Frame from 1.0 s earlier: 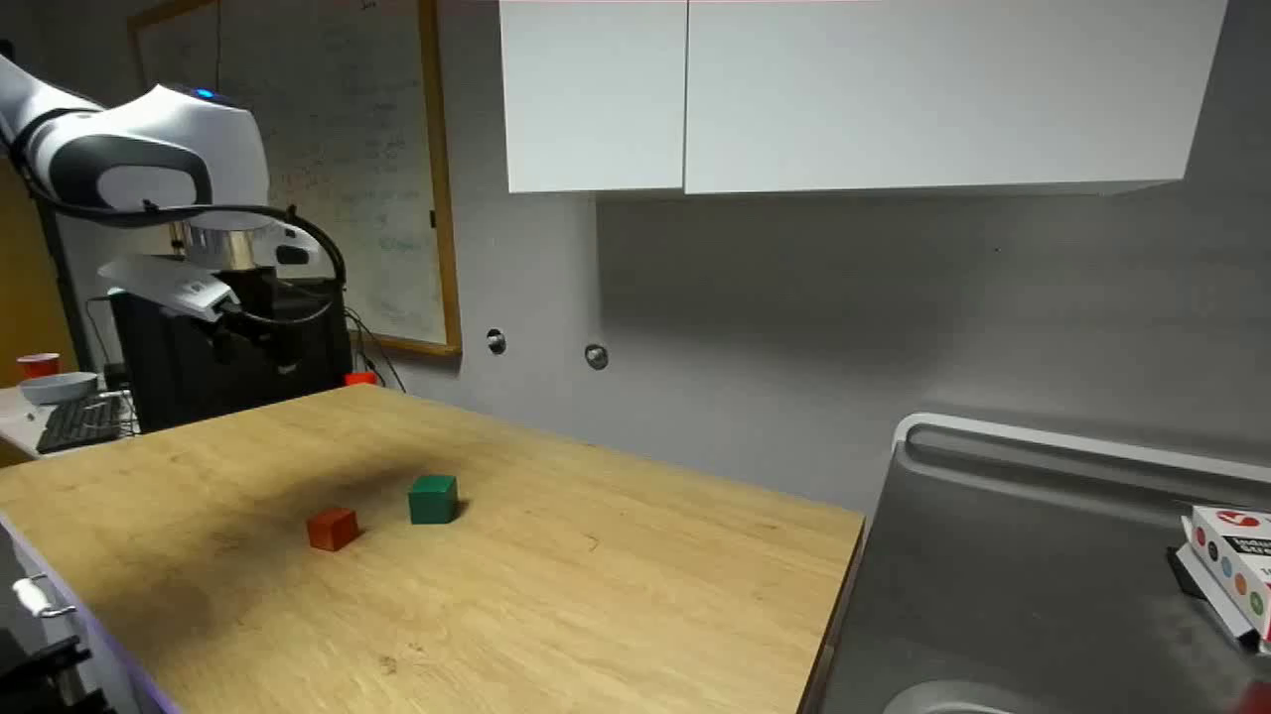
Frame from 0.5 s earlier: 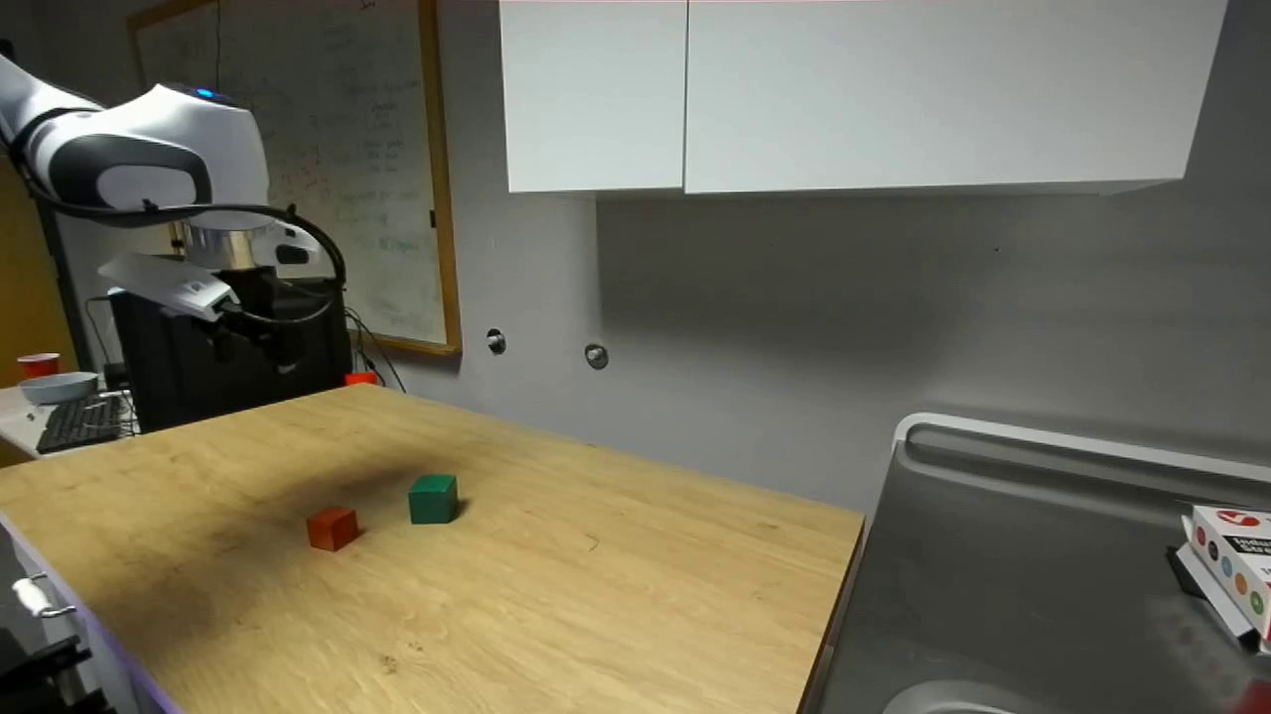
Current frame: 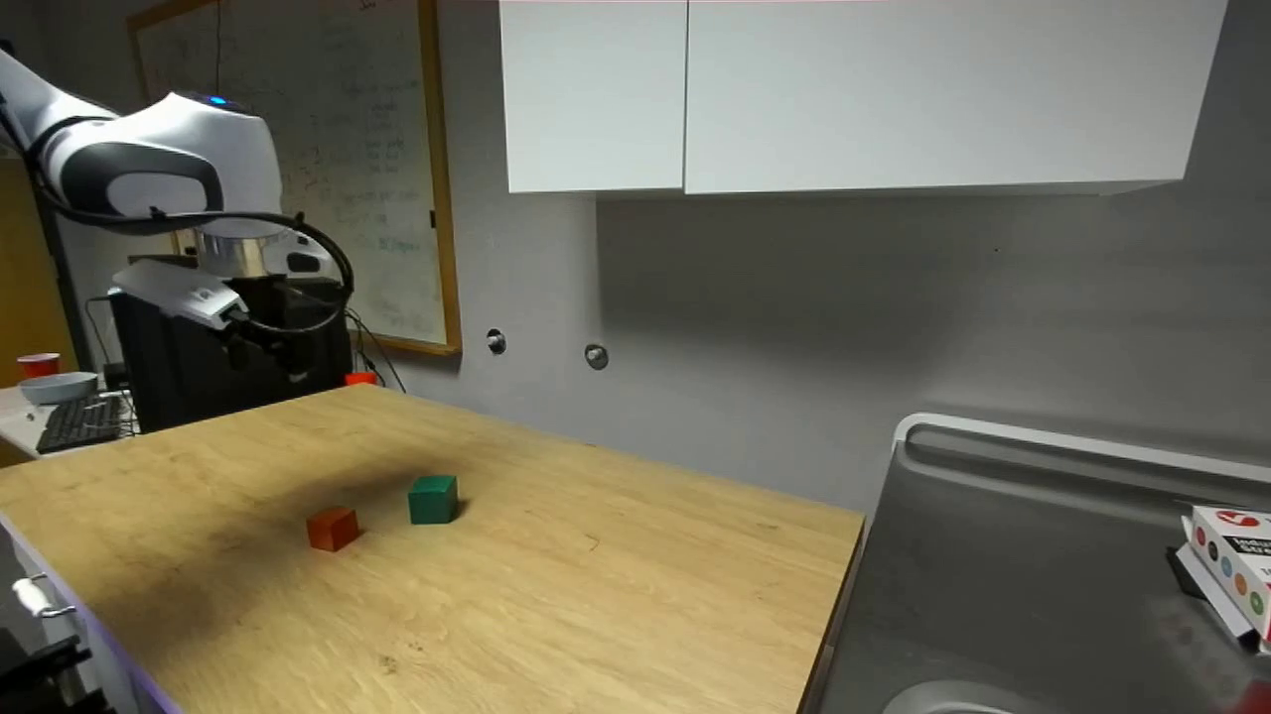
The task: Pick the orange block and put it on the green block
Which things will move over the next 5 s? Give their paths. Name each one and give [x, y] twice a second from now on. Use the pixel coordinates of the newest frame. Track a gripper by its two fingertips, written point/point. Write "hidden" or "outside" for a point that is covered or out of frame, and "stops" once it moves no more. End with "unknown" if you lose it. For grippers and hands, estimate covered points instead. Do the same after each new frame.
orange block: [332, 528] [332, 528] [332, 528] [332, 528] [335, 526] [334, 526] [335, 526] [342, 529] [359, 518] [402, 467] [423, 444]
gripper: [293, 391]/[242, 369] [322, 433]/[281, 405] [333, 493]/[305, 456] [343, 545]/[325, 501] [364, 550]/[349, 508] [365, 540]/[347, 503] [351, 549]/[331, 514] [344, 555]/[332, 536] [363, 536]/[352, 521] [409, 485]/[397, 473] [430, 463]/[417, 452]

